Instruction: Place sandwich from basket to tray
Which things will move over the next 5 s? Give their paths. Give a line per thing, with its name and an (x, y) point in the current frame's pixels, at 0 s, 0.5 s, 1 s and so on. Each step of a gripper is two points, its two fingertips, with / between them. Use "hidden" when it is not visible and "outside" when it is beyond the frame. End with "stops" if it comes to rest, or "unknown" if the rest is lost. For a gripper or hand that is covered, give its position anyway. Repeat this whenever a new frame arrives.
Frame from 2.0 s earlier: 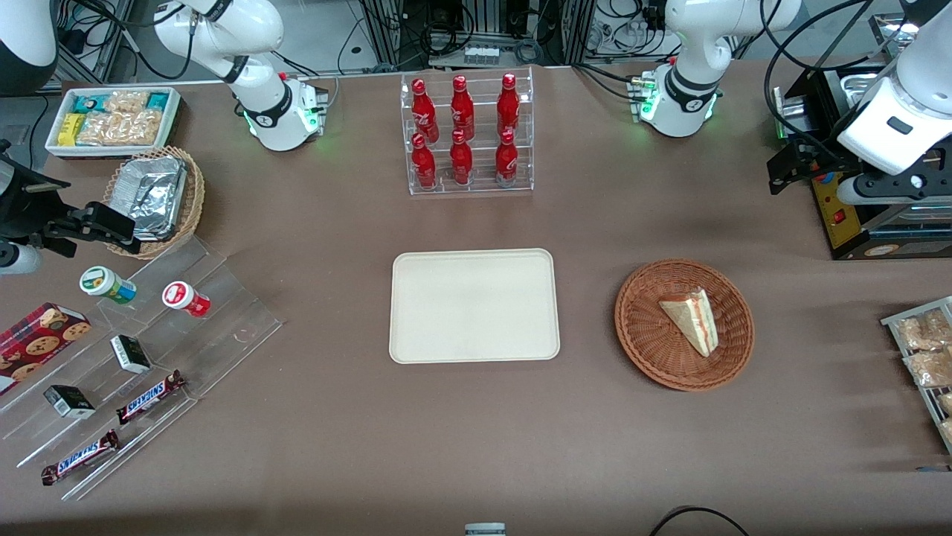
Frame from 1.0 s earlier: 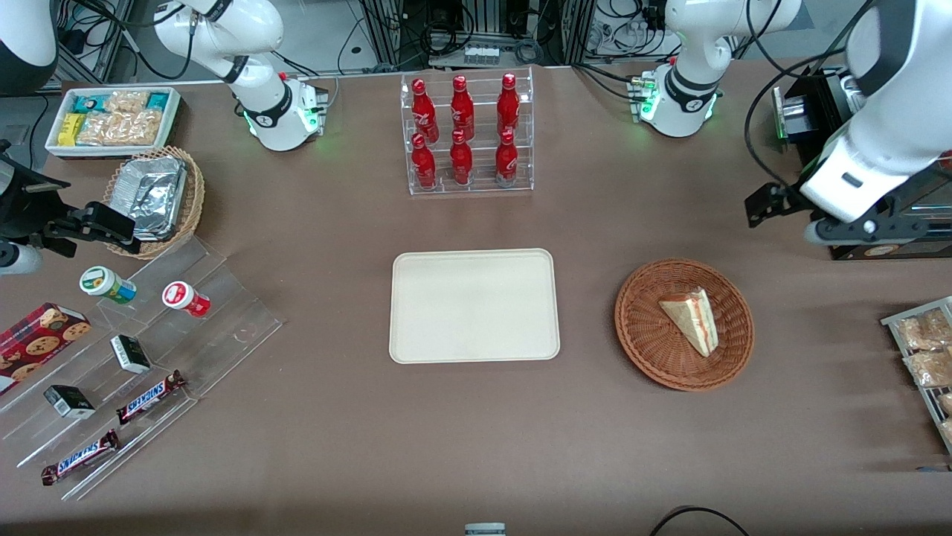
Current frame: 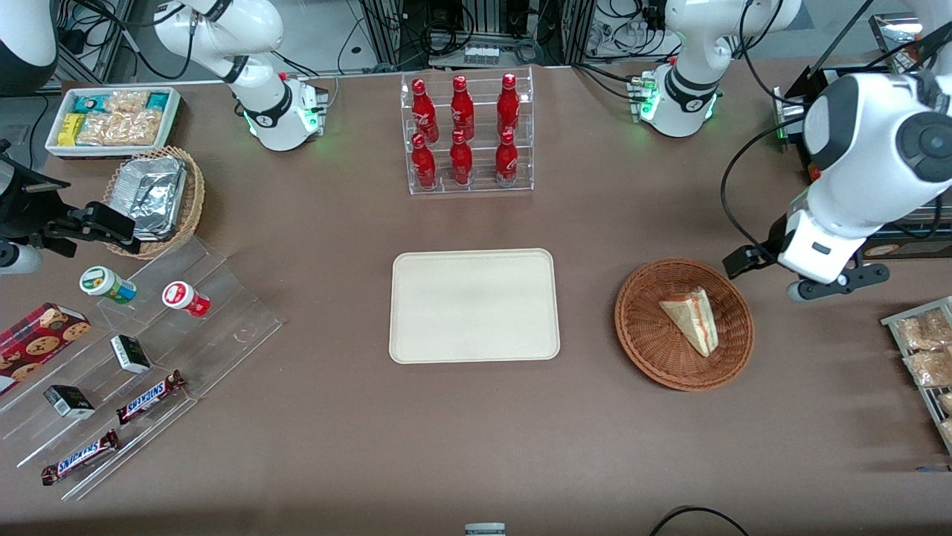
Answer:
triangular sandwich: (692, 320) (692, 320) (692, 320) (692, 320) (692, 320) (692, 319) (695, 317) (694, 312) (674, 296) (653, 281) (621, 273)
gripper: (732, 275)/(780, 262) (715, 289)/(758, 274) (709, 296)/(749, 277) (696, 306)/(732, 287) (683, 312)/(717, 293) (678, 315)/(710, 297) (686, 311)/(698, 304) (699, 294)/(705, 291) (698, 270)/(705, 267) (651, 259)/(659, 258) (618, 247)/(625, 246)

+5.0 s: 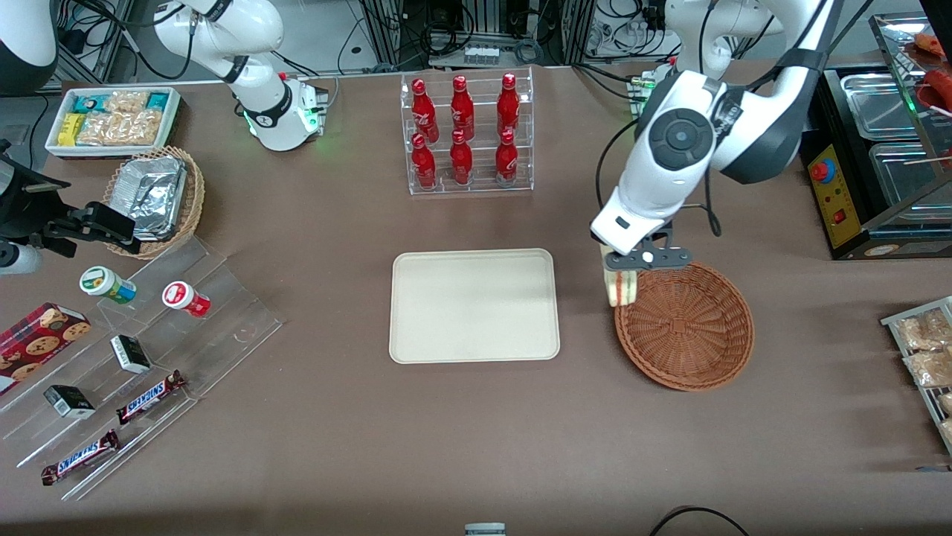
triangular sandwich: (620, 272) (581, 267) (556, 278) (538, 289) (529, 297) (521, 303) (513, 303) stops
gripper: (617, 246)/(625, 246) (582, 240)/(589, 241) (557, 253)/(564, 254) (544, 272)/(551, 273) (533, 285)/(540, 285) (522, 286)/(528, 286) (514, 286)/(521, 286) (510, 285)/(517, 285) (508, 289)/(516, 289) (496, 291)/(530, 292) (494, 296)/(535, 298)

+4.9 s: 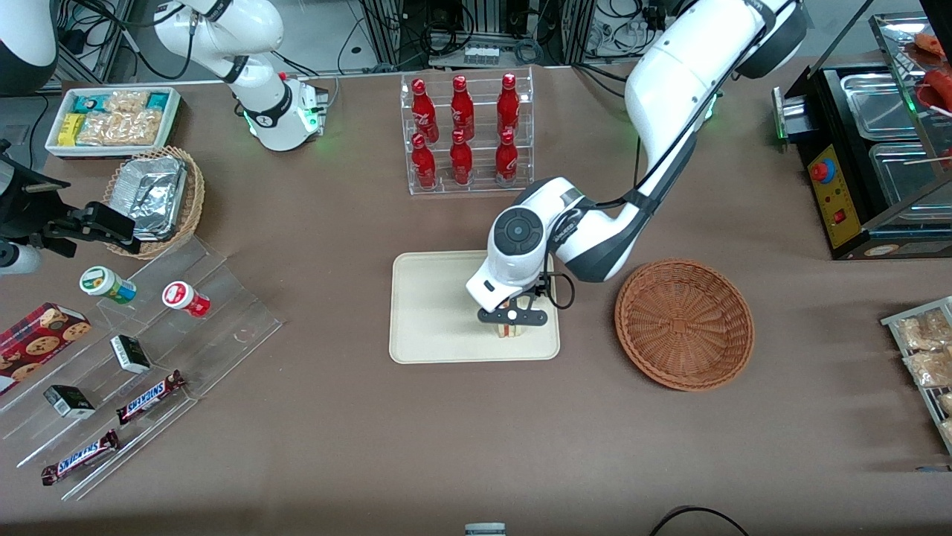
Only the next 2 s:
gripper: (493, 295)/(534, 297) (518, 309)/(564, 306) (574, 321)/(623, 311) (643, 323)/(698, 310) (711, 292)/(773, 281)

